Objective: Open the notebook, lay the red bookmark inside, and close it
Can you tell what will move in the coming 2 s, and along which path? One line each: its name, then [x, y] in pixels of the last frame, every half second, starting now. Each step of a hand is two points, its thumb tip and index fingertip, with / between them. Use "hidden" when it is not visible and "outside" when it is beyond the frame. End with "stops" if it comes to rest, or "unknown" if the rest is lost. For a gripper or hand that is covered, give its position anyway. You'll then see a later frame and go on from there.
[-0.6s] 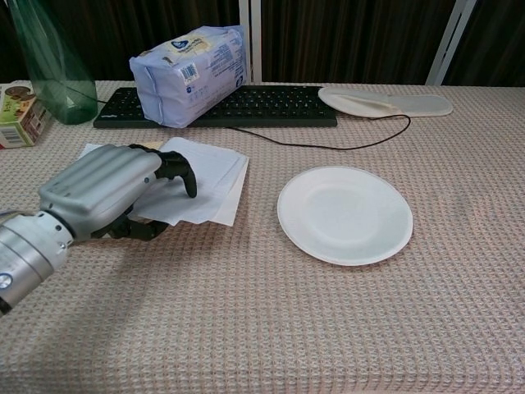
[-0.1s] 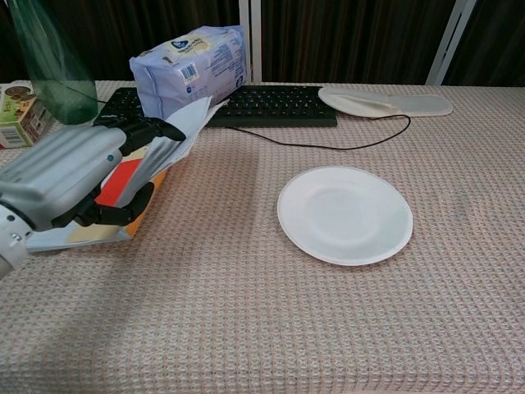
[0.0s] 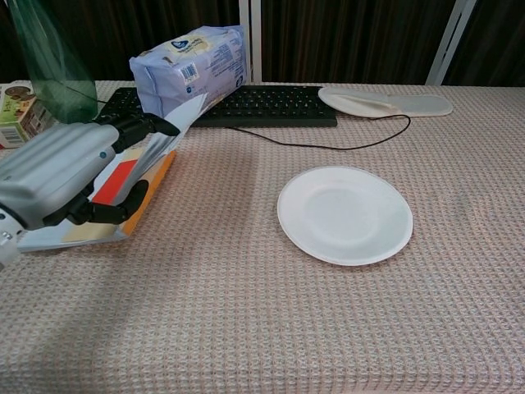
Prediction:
cream notebook with orange spine: [116, 187] [108, 189] [101, 182] [99, 197] [99, 201]
silver and black robot hand: [145, 181]/[178, 134] [128, 199]/[154, 134] [88, 179]/[93, 107] [51, 206]/[55, 140] outside

